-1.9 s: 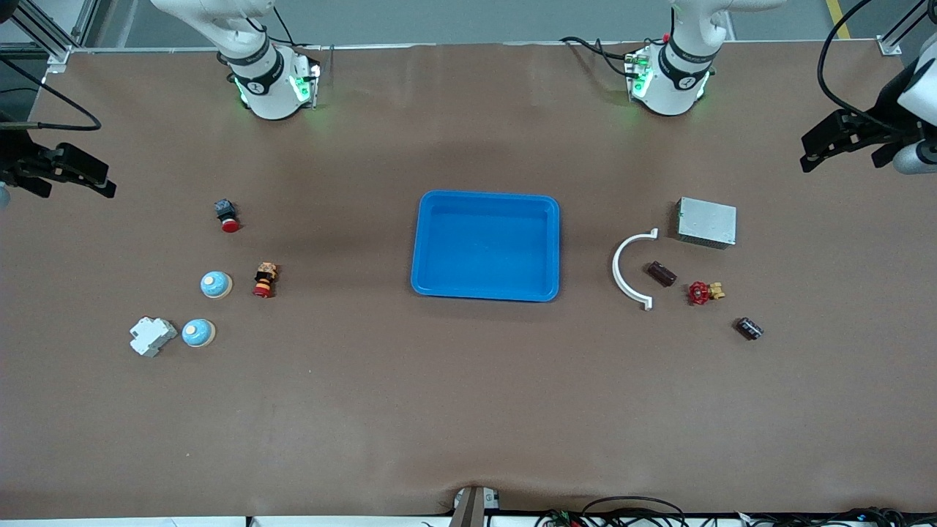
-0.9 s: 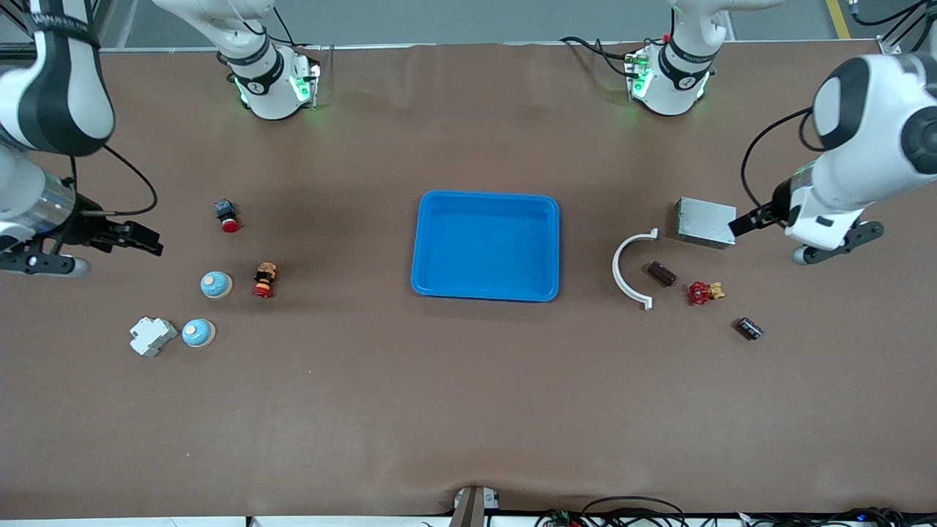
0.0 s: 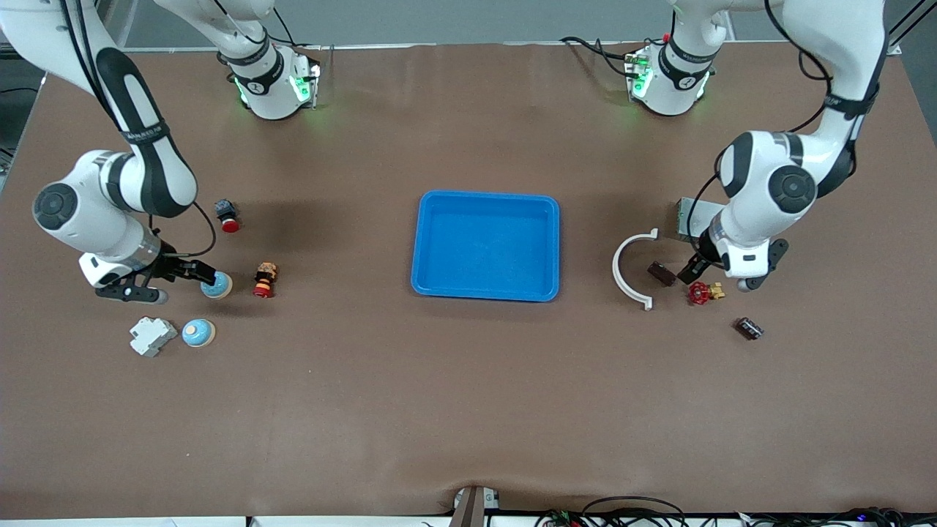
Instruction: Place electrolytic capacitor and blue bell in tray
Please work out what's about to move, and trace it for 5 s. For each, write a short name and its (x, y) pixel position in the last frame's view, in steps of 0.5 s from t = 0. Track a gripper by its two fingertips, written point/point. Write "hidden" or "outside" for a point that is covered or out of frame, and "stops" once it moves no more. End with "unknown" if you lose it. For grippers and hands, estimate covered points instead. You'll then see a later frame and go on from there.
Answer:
blue bell: (215, 284) (215, 284) (215, 284) (222, 282) (256, 272) (317, 251) (377, 231) (413, 228) (442, 229) (456, 231) (462, 230)
dark brown electrolytic capacitor: (662, 274) (662, 274) (663, 274) (660, 268) (626, 255) (574, 243) (524, 232) stops
robot's left gripper: (682, 278)/(701, 253) (653, 283)/(665, 262) (658, 278)/(663, 269) (663, 271)/(670, 261) (617, 255)/(624, 245) (556, 227)/(562, 216) (525, 226)/(529, 215) (520, 233)/(524, 223) (517, 248)/(527, 221) (563, 292)/(571, 252) (653, 316)/(662, 277)
robot's right gripper: (174, 278)/(211, 282) (190, 288)/(225, 291) (193, 287)/(226, 291) (200, 288)/(224, 291) (237, 274)/(261, 281) (302, 251)/(325, 262) (362, 227)/(384, 240) (401, 215)/(422, 230) (432, 227)/(450, 244) (443, 224)/(461, 240) (450, 222)/(467, 239)

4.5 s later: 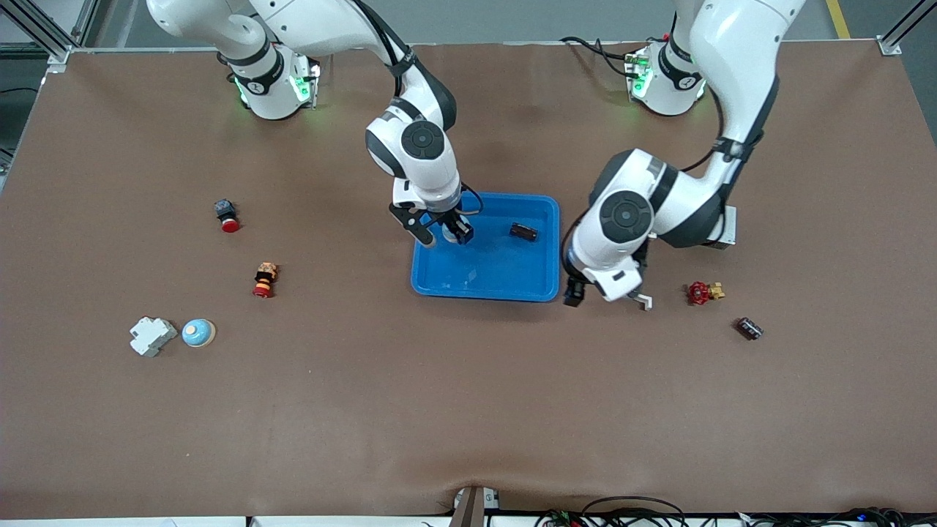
black electrolytic capacitor: (748, 328) (748, 328) hidden (748, 328) (748, 328) (748, 331) (720, 331) (652, 307) (573, 280) (531, 274) (524, 274)
robot's left gripper: (568, 294)/(576, 254) (660, 317)/(669, 278) (694, 322)/(716, 289) (738, 331)/(762, 302) (740, 334)/(759, 310) (746, 332)/(756, 323) (724, 337)/(734, 328) (658, 307)/(669, 298) (574, 280)/(584, 270) (531, 276)/(538, 265) (526, 276)/(533, 263)
robot's right gripper: (443, 223)/(461, 240) (450, 222)/(467, 239) (452, 223)/(469, 239) (452, 224)/(469, 240) (448, 220)/(472, 243) (425, 217)/(454, 241) (296, 249)/(337, 270) (183, 281)/(229, 292) (118, 299)/(165, 305) (150, 305)/(189, 312) (158, 315)/(195, 322)

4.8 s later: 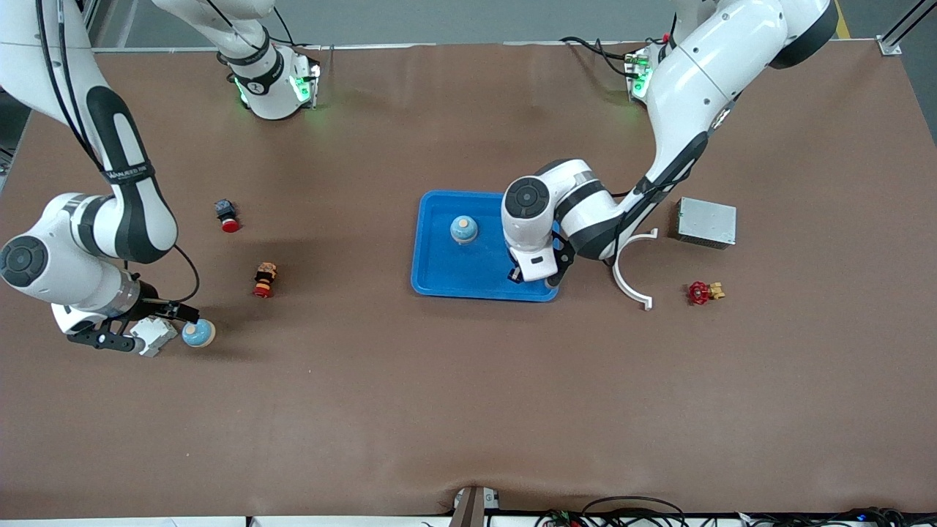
blue bell: (198, 332) (198, 332) (198, 332) (198, 332) (198, 332) (198, 332) (204, 332) (225, 326) (289, 307) (362, 283) (404, 264)
robot's left gripper: (525, 273)/(531, 261) (520, 288)/(533, 265) (535, 322)/(551, 286) (611, 349)/(629, 308) (697, 356)/(725, 319) (760, 317)/(800, 285) (800, 246)/(854, 225) (804, 193)/(867, 182) (806, 174)/(871, 169) stops
robot's right gripper: (155, 313)/(194, 320) (162, 318)/(199, 325) (167, 323)/(203, 330) (172, 325)/(207, 333) (177, 326)/(211, 334) (180, 328)/(214, 336) (189, 331)/(211, 336) (203, 323)/(226, 330) (281, 300)/(305, 312) (354, 272)/(376, 287) (395, 251)/(416, 268)

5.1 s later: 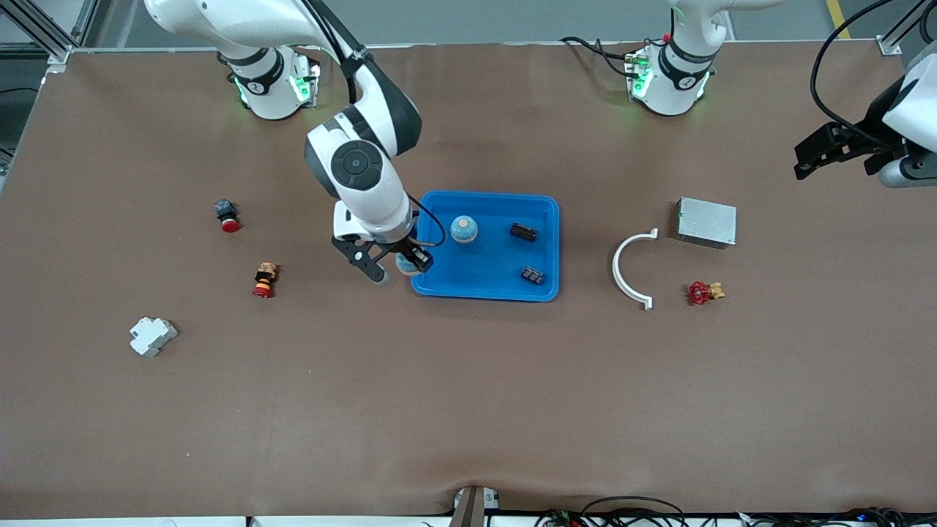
blue bell: (411, 261) (432, 263) (446, 267) (450, 270) stops
robot's left gripper: (800, 175)/(864, 170) (801, 174)/(865, 170) (806, 173)/(871, 169) (809, 176)/(874, 171) (811, 180)/(876, 175) (805, 198)/(869, 193) (806, 199)/(869, 194) (806, 199)/(870, 194) (803, 197)/(866, 192) (801, 196)/(865, 192) (800, 183)/(865, 179)
robot's right gripper: (400, 249)/(421, 266) (425, 246)/(443, 263) (439, 258)/(456, 276) (442, 258)/(459, 276) (445, 259)/(461, 277) (446, 260)/(463, 278) (445, 258)/(464, 279) (447, 255)/(471, 281) (426, 253)/(455, 278) (366, 270)/(402, 293) (291, 297)/(331, 315)

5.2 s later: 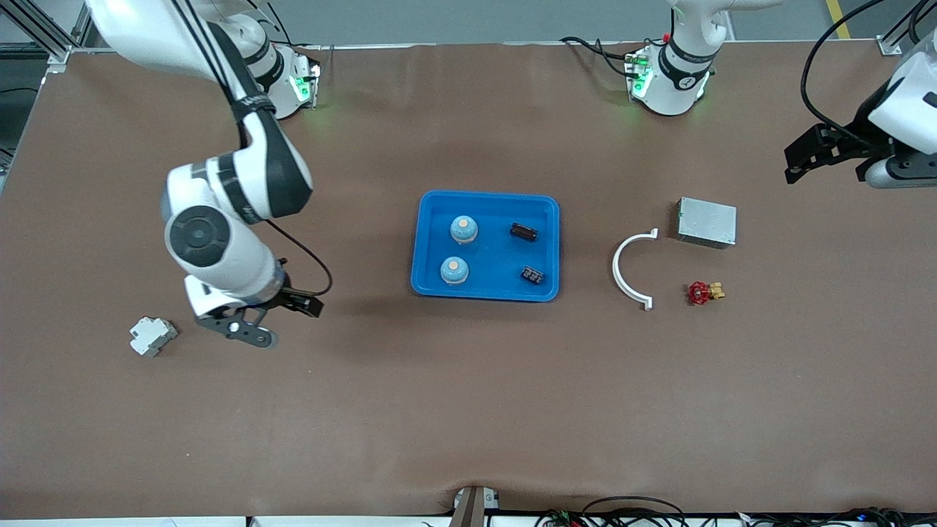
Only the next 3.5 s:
robot's right gripper: (269, 296)/(312, 311) (179, 289)/(227, 297) (109, 261)/(161, 266) (70, 229)/(128, 233) (40, 216)/(101, 220) (36, 206)/(95, 209) (35, 196)/(94, 199) (31, 185)/(90, 188)

